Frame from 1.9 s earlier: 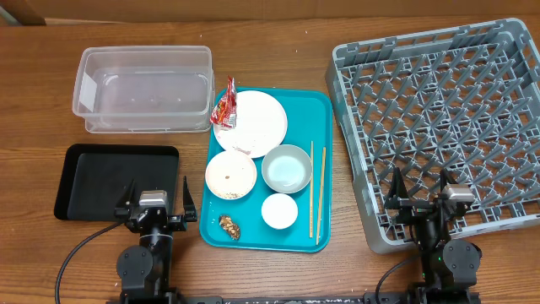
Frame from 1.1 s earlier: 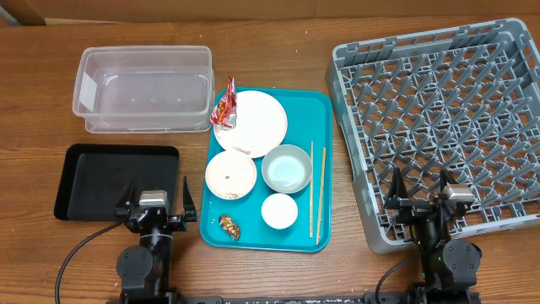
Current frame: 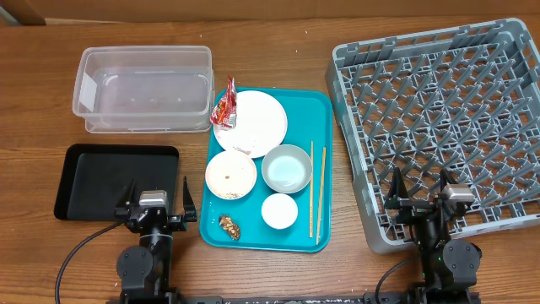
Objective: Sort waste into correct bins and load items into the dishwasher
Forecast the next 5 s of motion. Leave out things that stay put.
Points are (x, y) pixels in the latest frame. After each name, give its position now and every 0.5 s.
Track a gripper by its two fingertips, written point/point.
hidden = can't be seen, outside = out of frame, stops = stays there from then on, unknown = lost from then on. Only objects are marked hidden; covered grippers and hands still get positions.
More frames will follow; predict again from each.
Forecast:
red snack wrapper: (225, 106) (225, 106) (225, 106) (225, 106) (225, 106) (225, 106) (225, 106) (226, 107) (227, 104) (228, 98) (228, 86)
robot's left gripper: (137, 179)/(184, 178) (137, 179)/(184, 178) (138, 181)/(184, 177) (149, 171)/(193, 170) (158, 160)/(201, 154) (171, 133)/(213, 131) (212, 95)/(251, 103) (221, 97)/(255, 105) (219, 101)/(249, 109) (234, 111)/(234, 112) (230, 77)/(230, 78)
robot's right gripper: (397, 169)/(442, 170) (397, 169)/(442, 170) (397, 169)/(438, 172) (405, 157)/(450, 163) (399, 151)/(446, 162) (397, 156)/(443, 167) stops

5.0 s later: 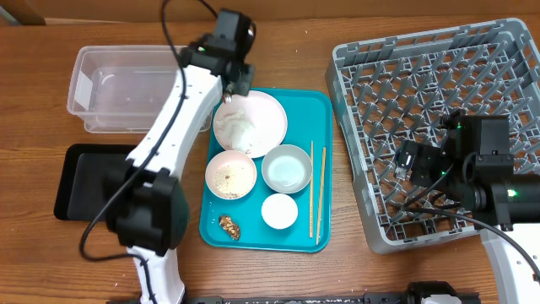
red snack wrapper: (228, 86) (177, 74) hidden (168, 96) (168, 96) (168, 96) (168, 96) (168, 96) hidden (168, 96) (168, 96)
crumpled white napkin: (236, 130) (236, 130) (237, 131) (237, 130) (215, 115) (192, 100) (177, 93) (174, 97) hidden (174, 97) (174, 97)
robot's left gripper: (230, 77)/(230, 78) (165, 60)/(182, 60) (219, 85)/(248, 88) (231, 120)/(259, 124) (243, 139)/(247, 139) (230, 104)/(230, 104) (156, 74)/(181, 72) (167, 89)/(199, 85) (225, 135)/(259, 139) (249, 188)/(283, 202) (260, 207)/(279, 214)

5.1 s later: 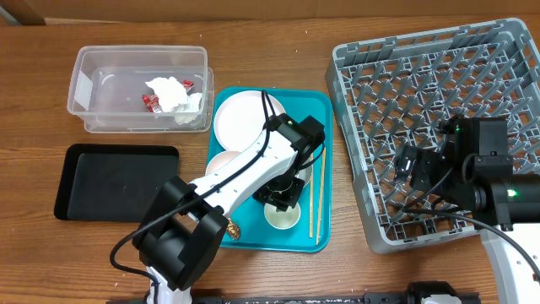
white cup: (282, 212) (288, 205) (292, 112) (316, 109) (333, 122) (331, 126) (371, 125) (476, 139) (516, 162) (506, 171) (503, 170)
robot's left gripper: (267, 205)/(276, 209) (271, 202)/(271, 203) (277, 100)/(277, 100) (302, 112)/(302, 112) (322, 126)/(322, 126) (322, 126)/(323, 125) (248, 132)/(268, 126) (163, 123)/(196, 115) (160, 123)/(194, 115) (157, 123)/(197, 114) (154, 124)/(200, 113)
robot's right gripper: (396, 163)/(443, 175) (400, 166)/(448, 177) (372, 125)/(411, 130) (340, 145)/(362, 127) (336, 144)/(345, 118) (339, 140)/(344, 123) (366, 139)/(386, 137) (501, 122)/(524, 142) (523, 155)/outside (511, 151)/(538, 184) (467, 120)/(491, 148)

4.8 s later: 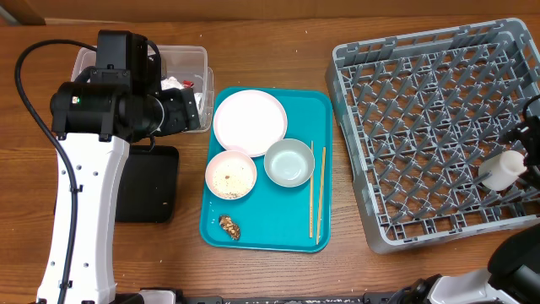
pale grey bowl: (289, 163) (289, 163) (289, 163) (289, 163) (297, 148) (304, 132) hidden hidden hidden hidden hidden
robot's right gripper: (497, 138)/(520, 170) (391, 105)/(421, 116) (304, 150)/(337, 146) (308, 169)/(328, 168) (317, 170)/(318, 170) (322, 155)/(323, 155) (453, 48)/(453, 48) outside outside (506, 97)/(519, 102) (504, 75)/(534, 90)

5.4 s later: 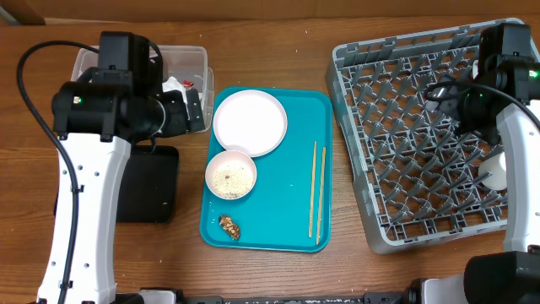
pale pink bowl: (230, 175) (230, 175) (230, 175) (230, 175) (230, 175) (214, 171) (186, 165) (165, 165) (162, 163) (161, 160) (161, 157)
portion of rice: (231, 180) (231, 180) (231, 180) (231, 180) (231, 180) (214, 176) (184, 172) (157, 179) (151, 193) stops
robot's left gripper: (155, 127)/(202, 116) (207, 156)/(251, 157) (238, 170)/(273, 175) (241, 176)/(272, 180) (255, 181)/(257, 181) (252, 174)/(252, 174) (203, 156)/(203, 156) (170, 158)/(170, 158) (157, 152)/(157, 152) (151, 145)/(151, 145) (151, 145)/(151, 145)
robot's right gripper: (433, 106)/(477, 128) (416, 109)/(458, 131) (416, 109)/(458, 131) (416, 110)/(458, 132) (415, 110)/(458, 132) (415, 110)/(458, 133) (415, 111)/(458, 134) stops

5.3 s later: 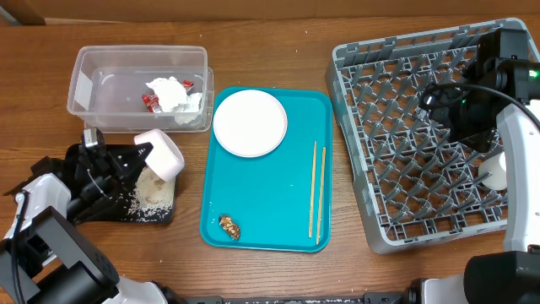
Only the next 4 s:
pale pink bowl: (160, 155) (229, 157) (284, 169) (291, 173) (293, 174) stops
robot's left gripper: (152, 145)/(152, 145) (233, 149)/(233, 149) (305, 175)/(305, 175) (300, 175)/(311, 180) (222, 141)/(247, 141) (166, 148)/(201, 137) stops
robot's right gripper: (415, 116)/(458, 138) (415, 116)/(458, 138) (415, 117)/(458, 139) (414, 118)/(458, 140) (387, 118)/(430, 132) (320, 148)/(359, 146) (304, 178)/(332, 177) (309, 179)/(324, 180) (318, 184)/(318, 184)

